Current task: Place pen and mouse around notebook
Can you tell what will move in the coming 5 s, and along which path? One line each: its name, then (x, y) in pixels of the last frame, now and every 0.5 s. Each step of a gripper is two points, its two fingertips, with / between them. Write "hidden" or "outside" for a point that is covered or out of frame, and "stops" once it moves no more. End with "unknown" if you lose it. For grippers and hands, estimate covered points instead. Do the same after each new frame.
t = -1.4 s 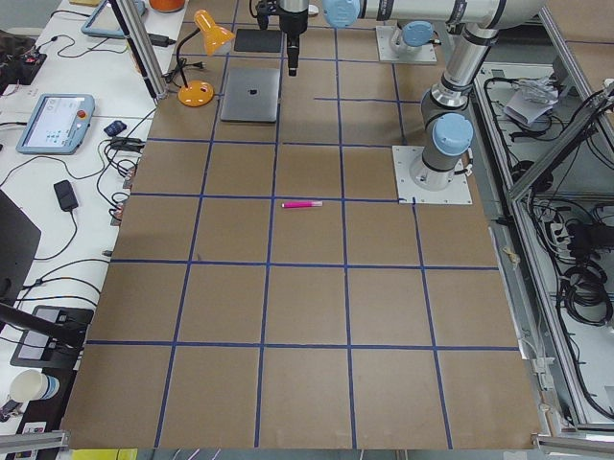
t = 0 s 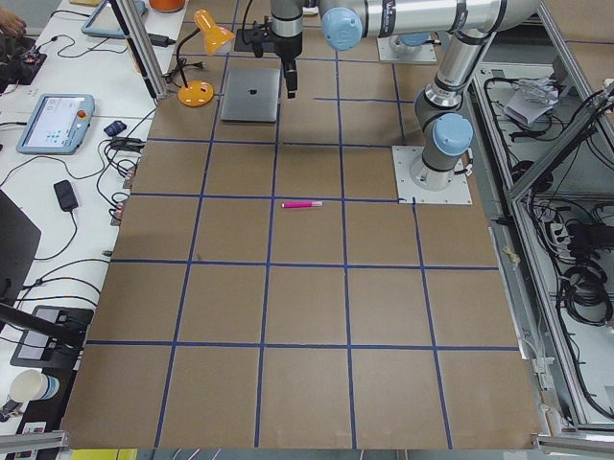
pink pen: (302, 204) (302, 204) (302, 204) (302, 204) (302, 204) (302, 204) (302, 205) (301, 206) (301, 200) (302, 185) (305, 150)
white computer mouse: (306, 10) (306, 10) (306, 10) (306, 10) (306, 10) (306, 10) (306, 10) (306, 10) (286, 10) (269, 13) (265, 23)
right gripper: (292, 98)/(292, 89) (291, 150)/(290, 139) (297, 181)/(295, 170) (303, 210)/(300, 197) (305, 213)/(301, 200) (305, 215)/(301, 201) (304, 215)/(301, 203) (303, 210)/(302, 204) (303, 203)/(302, 198) (304, 187)/(303, 182) (308, 151)/(305, 147)
left gripper: outside outside outside (308, 7)/(307, 1) (309, 14)/(308, 5) (307, 14)/(307, 6) (306, 14)/(306, 6) (305, 13)/(305, 6) (285, 15)/(285, 7) (269, 19)/(268, 10) (264, 27)/(263, 19)

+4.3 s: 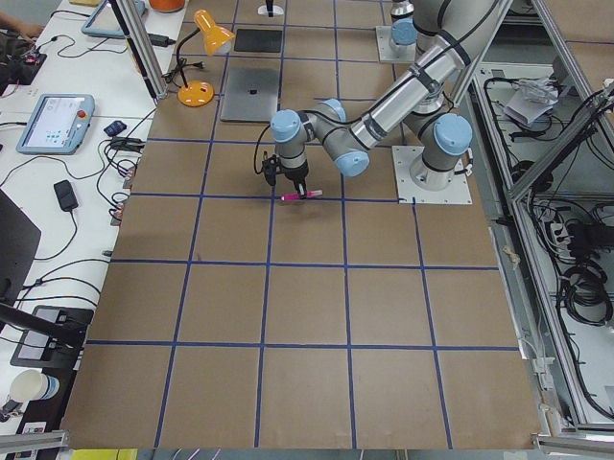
pink pen: (301, 195) (304, 161) (308, 126) (310, 99) stops
white computer mouse: (271, 11) (266, 20) (261, 29) (258, 36) stops
right gripper: (303, 198)/(302, 193) (307, 162)/(304, 158) (310, 126)/(306, 123) (313, 99)/(308, 96) (314, 95)/(309, 93) (313, 96)/(307, 94) (311, 98)/(305, 95) (308, 102)/(301, 96) (305, 106)/(297, 97) (303, 102)/(295, 91) (300, 83)/(296, 75)
left gripper: (271, 16)/(270, 8) (265, 25)/(265, 17) (260, 33)/(260, 25) (256, 39)/(256, 31) (256, 38)/(256, 30) outside outside outside outside outside outside

